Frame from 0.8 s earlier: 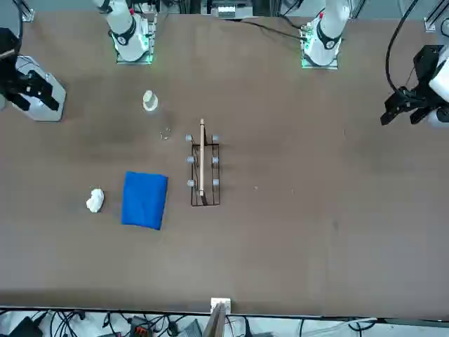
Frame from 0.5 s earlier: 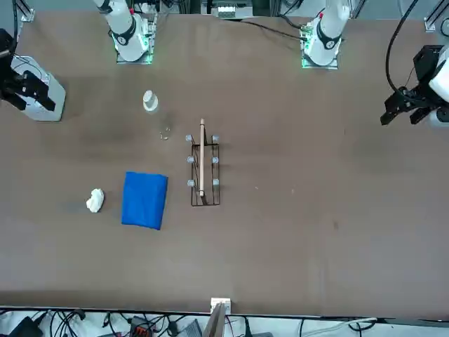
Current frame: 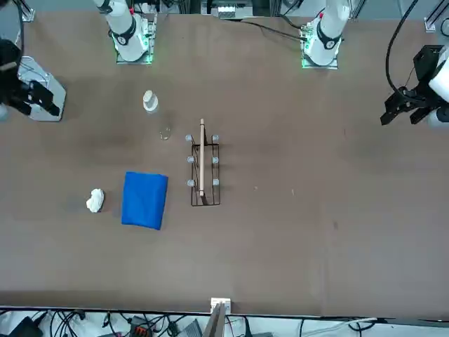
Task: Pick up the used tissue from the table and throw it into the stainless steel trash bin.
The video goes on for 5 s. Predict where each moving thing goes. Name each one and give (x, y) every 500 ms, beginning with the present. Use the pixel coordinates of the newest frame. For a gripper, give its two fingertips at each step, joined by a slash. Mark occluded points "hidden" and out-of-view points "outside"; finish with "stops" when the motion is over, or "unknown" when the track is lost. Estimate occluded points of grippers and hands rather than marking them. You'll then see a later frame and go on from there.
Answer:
crumpled white tissue: (95, 201) (95, 201) (95, 201) (95, 201) (95, 201) (95, 201) (95, 201) (93, 200) (69, 177) (39, 147) (30, 125)
left gripper: (58, 114)/(29, 114) (71, 143)/(44, 144) (84, 168)/(60, 170) (95, 183)/(74, 185) (100, 194)/(79, 196) (103, 197)/(82, 199) (105, 201)/(86, 201) (100, 199)/(86, 199) (75, 174)/(61, 174) (45, 144)/(31, 144) (36, 123)/(22, 122)

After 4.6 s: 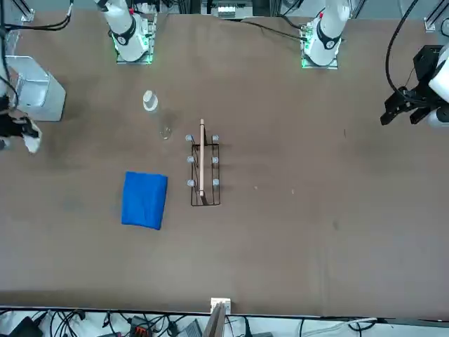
crumpled white tissue: (32, 139) (29, 121) (27, 102) (25, 88) hidden hidden hidden hidden hidden hidden hidden
left gripper: (38, 136)/(24, 136) (35, 118)/(21, 118) (32, 100)/(19, 99) (28, 88)/(15, 87) (22, 92)/(9, 92) (15, 97)/(3, 98) (21, 115)/(1, 120) (46, 131)/(17, 140) (68, 129)/(38, 136) (77, 121)/(47, 127) (83, 112)/(54, 116)

